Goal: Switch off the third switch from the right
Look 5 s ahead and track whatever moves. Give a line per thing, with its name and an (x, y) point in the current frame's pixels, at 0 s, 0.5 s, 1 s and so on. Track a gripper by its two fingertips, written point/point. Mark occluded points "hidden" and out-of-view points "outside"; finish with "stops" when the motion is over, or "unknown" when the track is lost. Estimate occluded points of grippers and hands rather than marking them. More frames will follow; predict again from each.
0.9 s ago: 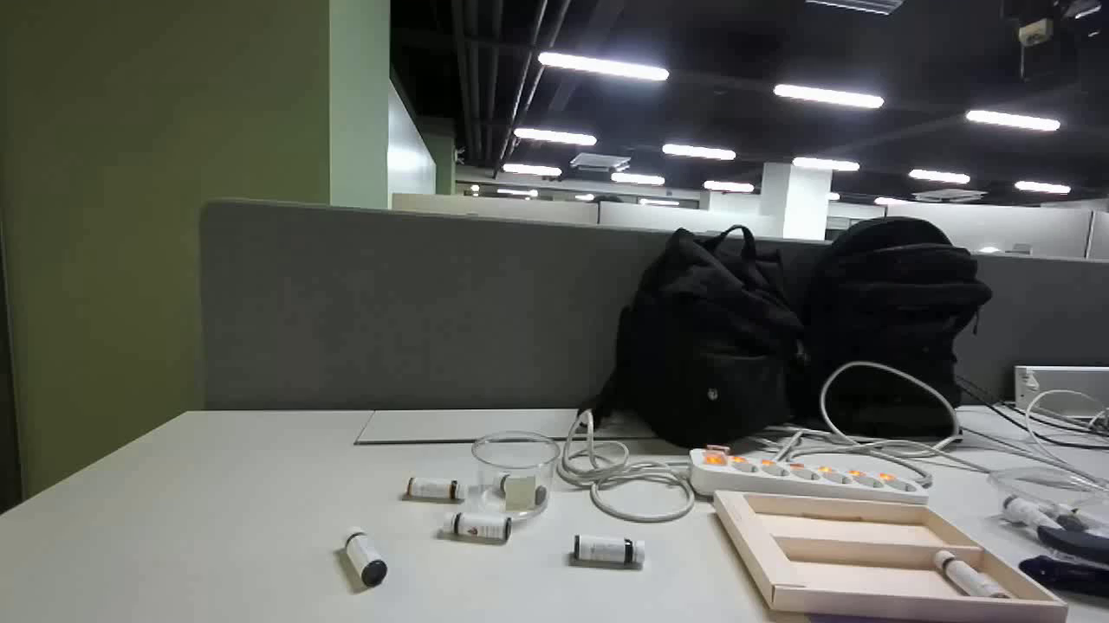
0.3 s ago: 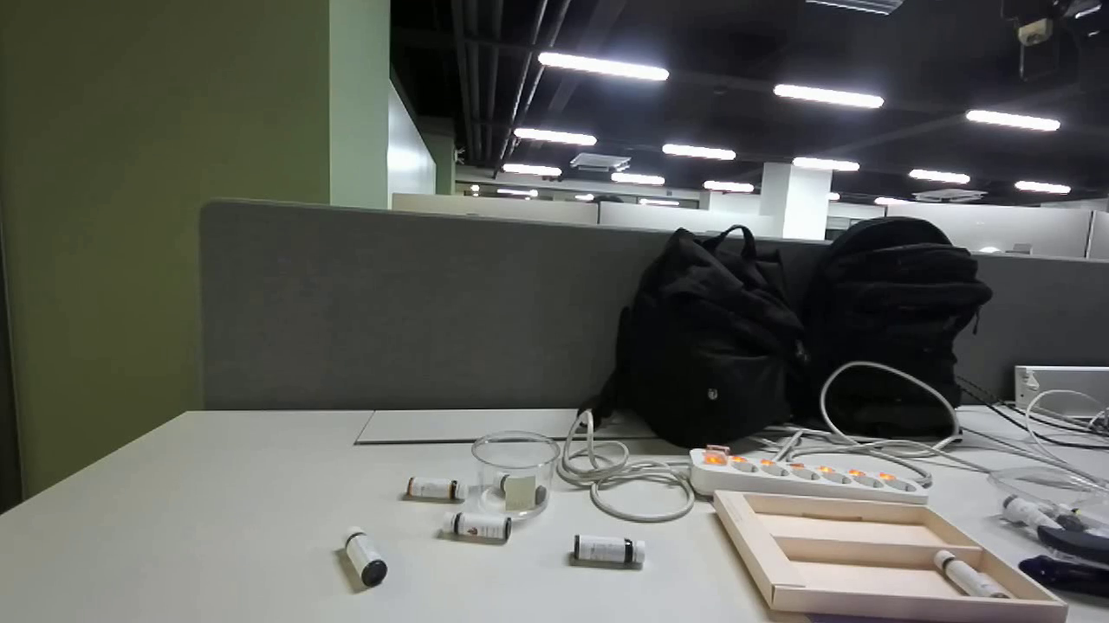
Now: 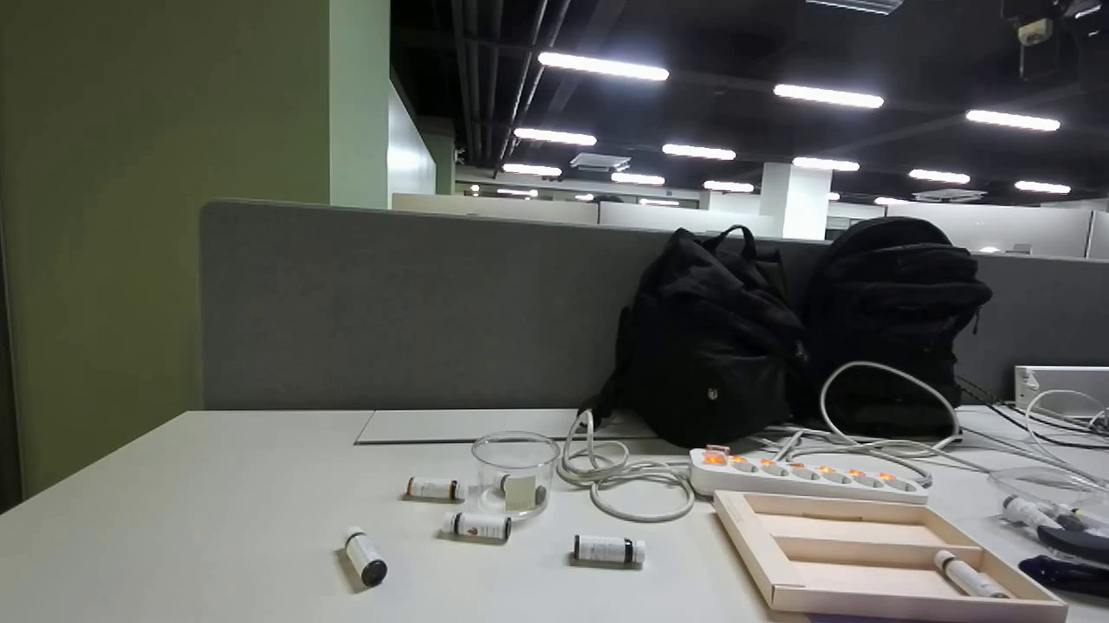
black robot gripper: (1022, 80)/(1092, 76) (1022, 80)/(1091, 77) (1010, 87)/(1080, 85) (928, 172)/(991, 173) (890, 212)/(951, 214) (875, 228)/(934, 232) (859, 269)/(913, 274) (843, 376)/(877, 380) (826, 446)/(842, 447) (812, 451)/(819, 451) (811, 464)/(818, 464)

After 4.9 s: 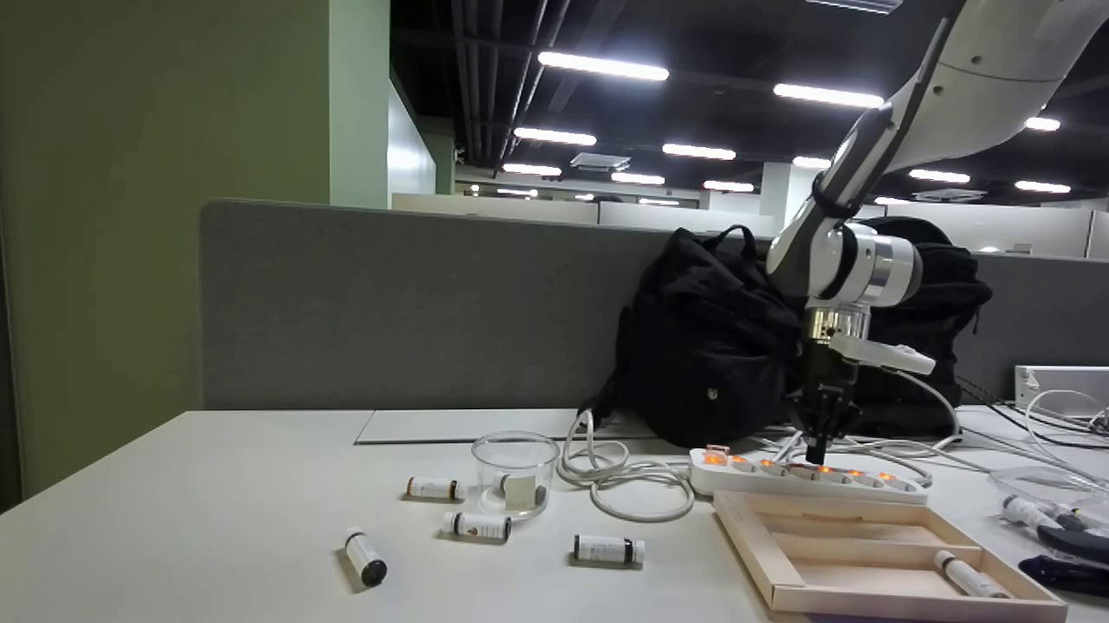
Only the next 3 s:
black robot gripper: (811, 464)/(818, 464) (811, 465)/(818, 465) (811, 466)/(818, 466) (814, 463)/(823, 463) (818, 432)/(839, 434) (823, 401)/(856, 404) (827, 379)/(868, 382)

